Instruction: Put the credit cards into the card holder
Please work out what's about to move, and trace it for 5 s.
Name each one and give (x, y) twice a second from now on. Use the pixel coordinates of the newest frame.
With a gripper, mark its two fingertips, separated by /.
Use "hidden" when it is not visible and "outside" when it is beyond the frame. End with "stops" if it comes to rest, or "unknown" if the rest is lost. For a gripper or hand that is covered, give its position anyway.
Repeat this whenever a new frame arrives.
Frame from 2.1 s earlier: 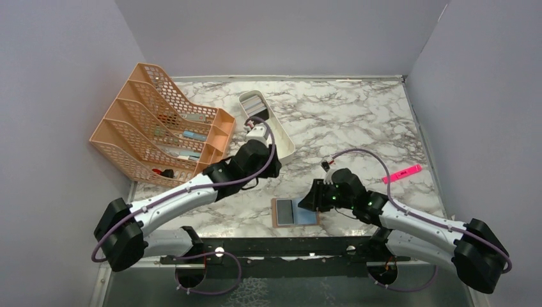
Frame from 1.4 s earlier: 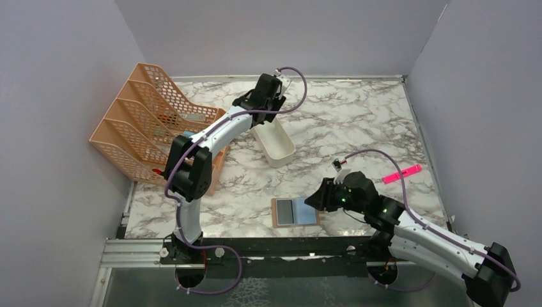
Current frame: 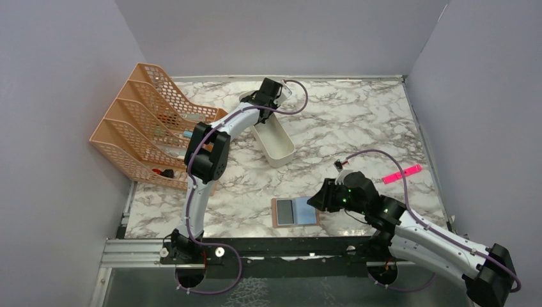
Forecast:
black credit card: hidden hidden hidden hidden (278, 127) (286, 150) (288, 176) (285, 195) (286, 205) (287, 208) (288, 209)
robot's left gripper: (254, 109)/(258, 114) (255, 106)/(257, 109) (258, 109)/(258, 109) (263, 101)/(263, 101) (275, 118)/(275, 118) (284, 136)/(284, 136) (284, 168)/(284, 168) (277, 193)/(277, 193) (282, 198)/(282, 198) (284, 203)/(284, 203) (285, 205)/(285, 205)
robot's right gripper: (308, 201)/(314, 200) (308, 201)/(314, 200) (308, 201)/(314, 200) (308, 202)/(314, 202) (308, 201)/(313, 201) (307, 204)/(313, 204) (308, 207)/(312, 208) (310, 209)/(315, 210) (313, 212)/(318, 213) stops

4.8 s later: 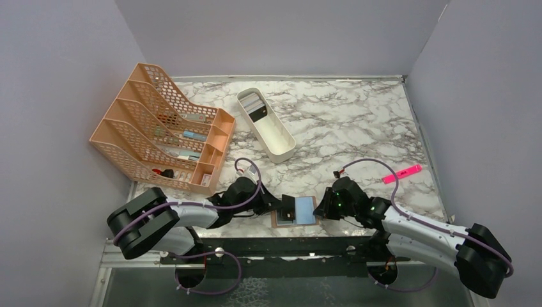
black credit card: (288, 209) (289, 210) (289, 210) (291, 209) (293, 210) (294, 210) (296, 210) (298, 210) stops
robot's left gripper: (284, 204)/(284, 204) (286, 208)/(286, 208) (283, 205)/(283, 205) (287, 206)/(287, 206) (289, 208)/(292, 208) (288, 209)/(294, 207) (288, 209)/(295, 207) (293, 210)/(300, 209) (291, 210)/(298, 209) (293, 208)/(300, 207) (296, 209)/(304, 208)

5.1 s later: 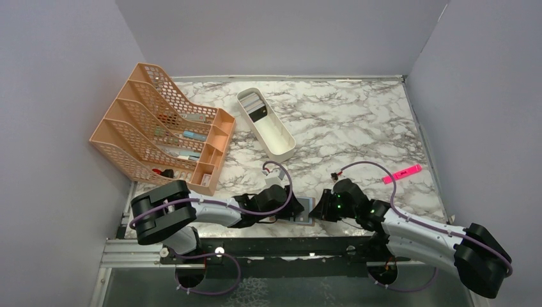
robot's left gripper: (296, 209)/(303, 208) (291, 208)/(299, 208) (289, 205)/(291, 205) (290, 206)/(290, 206) (291, 207)/(291, 207) (291, 206)/(291, 206) (291, 206)/(292, 206) (287, 206)/(290, 206) (273, 204)/(284, 204) (275, 205)/(283, 205) (278, 208)/(278, 208)
robot's right gripper: (310, 214)/(313, 215) (308, 212)/(312, 212) (305, 212)/(310, 213) stops

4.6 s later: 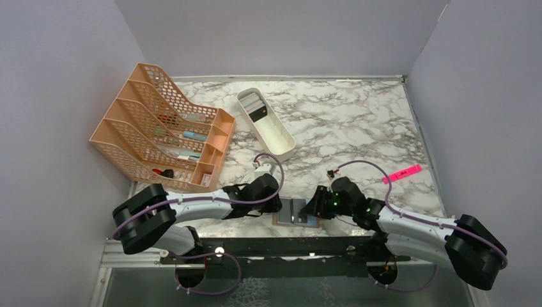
robot's left gripper: (276, 206)/(282, 206) (279, 208)/(279, 208) (278, 206)/(282, 206) (296, 206)/(296, 206) (301, 209)/(301, 209) stops

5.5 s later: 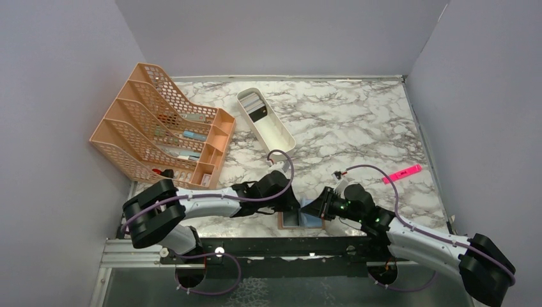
robot's left gripper: (297, 206)/(299, 205) (297, 199)/(302, 199) (297, 199)/(300, 200) (289, 200)/(292, 200) (283, 196)/(287, 196) (268, 153)/(275, 154) (255, 104)/(262, 106) (258, 103)/(267, 109) (254, 104)/(263, 113) (251, 106)/(257, 112) (254, 104)/(256, 105)
robot's right gripper: (302, 209)/(304, 210) (302, 209)/(304, 210) (302, 210)/(304, 210) (305, 211)/(310, 212) (313, 200)/(318, 201) (318, 204)/(326, 205) (312, 210)/(319, 212) (319, 192)/(328, 195) (322, 186)/(330, 188) stops

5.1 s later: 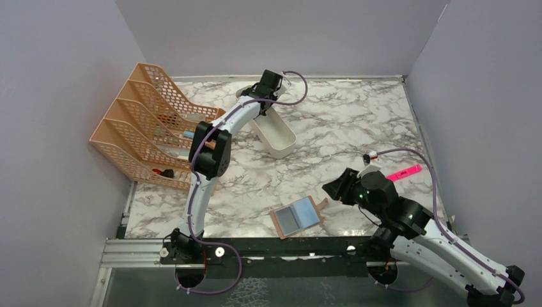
black credit card: hidden hidden hidden (285, 160) (288, 168) (295, 180) (298, 193) (300, 207) (301, 211) stops
robot's left gripper: (255, 105)/(256, 105) (262, 101)/(262, 101) (274, 114)/(274, 114) (283, 153)/(283, 153) (286, 165)/(286, 165) (285, 172)/(287, 172) (271, 189)/(276, 188) (271, 213)/(275, 213) (277, 209)/(278, 209) (278, 200)/(281, 200) (272, 213)/(275, 213)
robot's right gripper: (324, 186)/(333, 188) (322, 187)/(330, 189) (311, 187)/(317, 188) (304, 176)/(306, 177) (297, 171)/(298, 172) (299, 174)/(299, 174) (302, 198)/(302, 198) (304, 208)/(304, 208) (303, 209)/(303, 209) (305, 211)/(305, 211) (307, 216)/(307, 216)

